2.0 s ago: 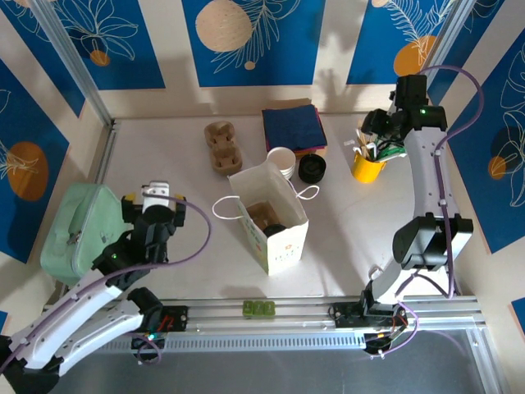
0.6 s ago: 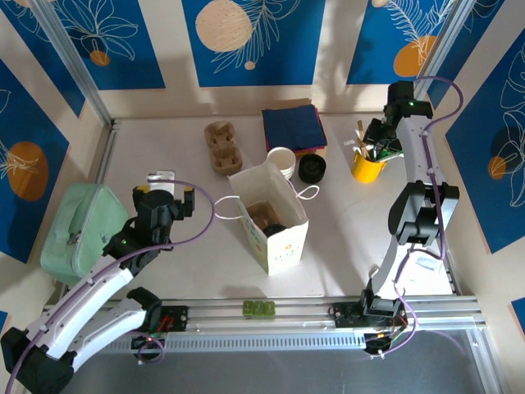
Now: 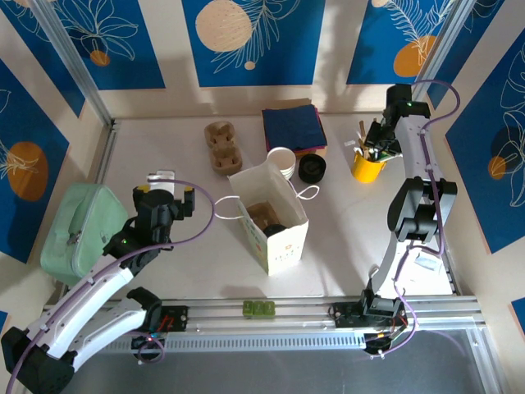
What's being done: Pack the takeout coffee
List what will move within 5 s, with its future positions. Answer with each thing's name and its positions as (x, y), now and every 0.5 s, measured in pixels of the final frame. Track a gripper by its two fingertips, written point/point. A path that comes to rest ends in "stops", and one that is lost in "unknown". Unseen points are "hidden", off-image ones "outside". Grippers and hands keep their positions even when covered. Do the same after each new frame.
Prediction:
white wrapped straw: (360, 154) (361, 154) (363, 153) (363, 147) (360, 141) (343, 134) (321, 135) (288, 168) (283, 190) (272, 197) (271, 202)
robot's left gripper: (149, 187)/(184, 188) (150, 187)/(185, 188) (150, 187)/(185, 188) (153, 187)/(187, 189) (157, 186)/(191, 188) (157, 183)/(191, 185) (159, 184)/(193, 185) (158, 184)/(192, 185) (160, 185)/(193, 186) stops
robot's right gripper: (372, 147)/(385, 151) (379, 150)/(386, 152) (381, 151)/(385, 152) (382, 146)/(386, 147) (381, 141)/(385, 141) (378, 132)/(383, 133) (336, 131)/(339, 131) (311, 163)/(314, 162) (297, 185)/(299, 184) (270, 178)/(272, 178) (259, 177)/(267, 174)

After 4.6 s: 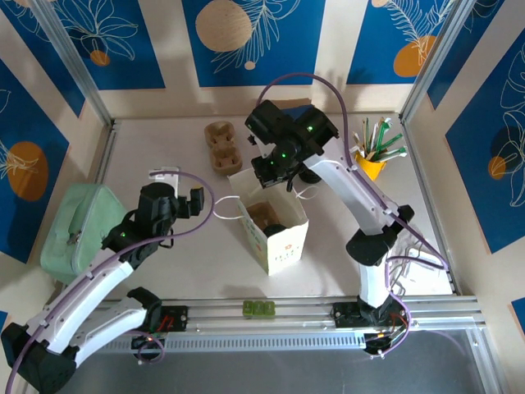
white wrapped straw: (271, 199) (271, 203) (272, 207) stops
robot's right gripper: (267, 180)/(269, 179) (258, 174)/(268, 170) (255, 160)/(271, 152) (274, 124)/(295, 118) (310, 103)/(331, 101) (303, 111)/(322, 110) (295, 123)/(314, 122) (291, 132)/(310, 131) (289, 132)/(309, 130) (291, 132)/(304, 131) (294, 130)/(299, 130)

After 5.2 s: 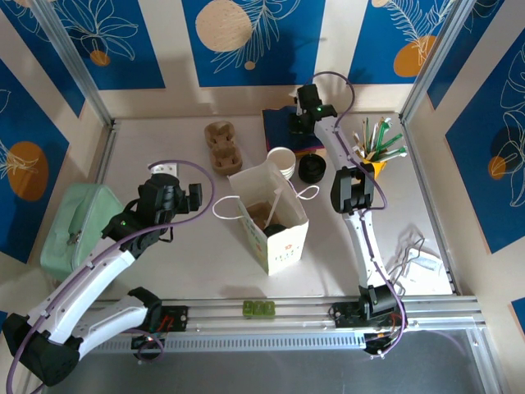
navy blue napkin: (293, 126) (291, 118) (293, 100) (282, 109) (268, 150) (260, 181) (257, 193) (260, 201) (262, 208) (265, 209) (267, 211)
robot's left gripper: (158, 186)/(192, 185) (157, 186)/(191, 185) (155, 185)/(189, 183) (160, 183)/(194, 183) (163, 183)/(196, 185) (161, 187)/(194, 188) (161, 188)/(194, 189) (162, 191)/(195, 192) (163, 194)/(196, 194) stops
robot's right gripper: (296, 128)/(298, 128) (298, 117)/(298, 117) (305, 96)/(305, 96) (299, 103)/(300, 103) (283, 151)/(283, 151) (272, 176)/(272, 176) (268, 186)/(268, 186) (267, 198)/(268, 198) (267, 207)/(268, 207) (269, 208)/(270, 208) (265, 200)/(272, 197)

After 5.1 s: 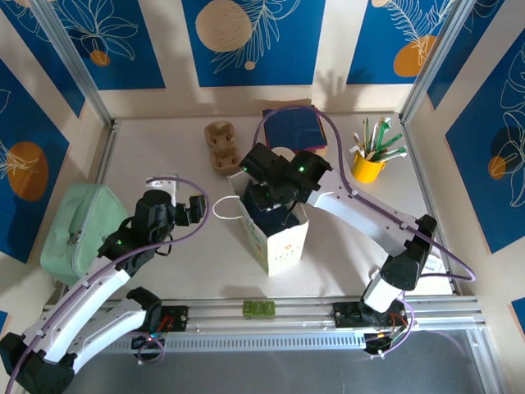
robot's left gripper: (165, 195)/(197, 195) (165, 195)/(197, 195) (165, 195)/(197, 195) (166, 195)/(198, 196) (165, 193)/(197, 193) (160, 188)/(193, 188) stops
robot's right gripper: (265, 198)/(272, 195) (261, 176)/(270, 171) (276, 143)/(290, 138) (302, 112)/(319, 110) (303, 109)/(318, 109) (293, 117)/(308, 117) (292, 123)/(309, 122) (289, 133)/(309, 132) (292, 135)/(305, 133) (292, 133)/(299, 133) (296, 129)/(298, 129)

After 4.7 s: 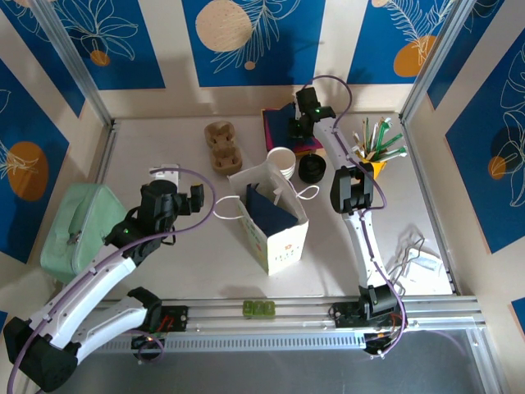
navy blue napkin: (292, 126) (290, 119) (288, 112) (276, 125) (256, 171) (255, 187) (259, 195) (263, 203) (265, 206) stops
robot's left gripper: (161, 185)/(194, 185) (161, 184)/(194, 185) (167, 182)/(200, 183) (170, 180)/(202, 181) (164, 190)/(196, 190) (162, 196)/(194, 196) (163, 198)/(194, 197) (164, 199)/(195, 199) (164, 200)/(195, 199) (160, 201)/(192, 200) (157, 199)/(190, 198)
robot's right gripper: (294, 133)/(297, 133) (300, 115)/(300, 115) (309, 103)/(309, 103) (292, 126)/(292, 126) (272, 174)/(273, 174) (272, 188)/(273, 188) (274, 194)/(274, 194) (273, 207)/(273, 206) (274, 211)/(276, 211) (269, 201)/(277, 197) (265, 186)/(278, 179)

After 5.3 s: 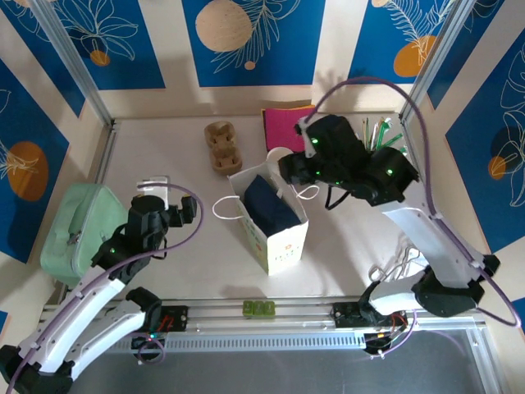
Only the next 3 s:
robot's left gripper: (153, 195)/(187, 194) (141, 187)/(176, 184) (128, 186)/(162, 179) (130, 193)/(161, 187) (134, 193)/(163, 187) (144, 190)/(174, 187) (149, 189)/(178, 188)
robot's right gripper: (287, 163)/(310, 155) (348, 153)/(383, 158) (374, 171)/(405, 184) (349, 189)/(378, 194) (337, 184)/(365, 184) (333, 183)/(360, 182) (332, 184)/(358, 183)

